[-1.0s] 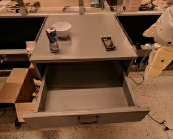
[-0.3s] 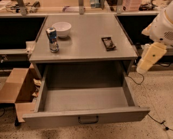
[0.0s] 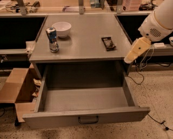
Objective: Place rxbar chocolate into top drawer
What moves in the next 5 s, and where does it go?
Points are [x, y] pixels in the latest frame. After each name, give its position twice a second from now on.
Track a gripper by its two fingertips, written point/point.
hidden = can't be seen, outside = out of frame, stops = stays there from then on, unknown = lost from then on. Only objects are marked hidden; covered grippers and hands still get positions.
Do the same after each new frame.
robot gripper: [127, 61]/[138, 29] [116, 52]/[132, 27] [112, 48]/[128, 27] [109, 49]/[125, 29] [106, 49]/[122, 31] [103, 48]/[118, 33] [100, 48]/[114, 34] [98, 48]/[112, 36] [98, 47]/[112, 37] [102, 45]/[111, 38] [105, 43]/[111, 40]

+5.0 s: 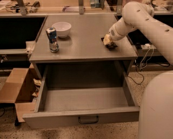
dark chocolate rxbar: [109, 43] [108, 39] [105, 33] [104, 33] [103, 35] [103, 48] [102, 56] [102, 72] [102, 88] [99, 93] [98, 93]
robot gripper: [105, 43]/[111, 40] [104, 40]/[110, 36] [101, 33]/[106, 29] [100, 33]/[106, 29] [99, 36]/[105, 31] [99, 50]/[103, 43] [98, 58]/[102, 50] [98, 73]/[102, 66] [98, 89]/[101, 83] [96, 94]/[100, 88] [95, 94]/[98, 88]

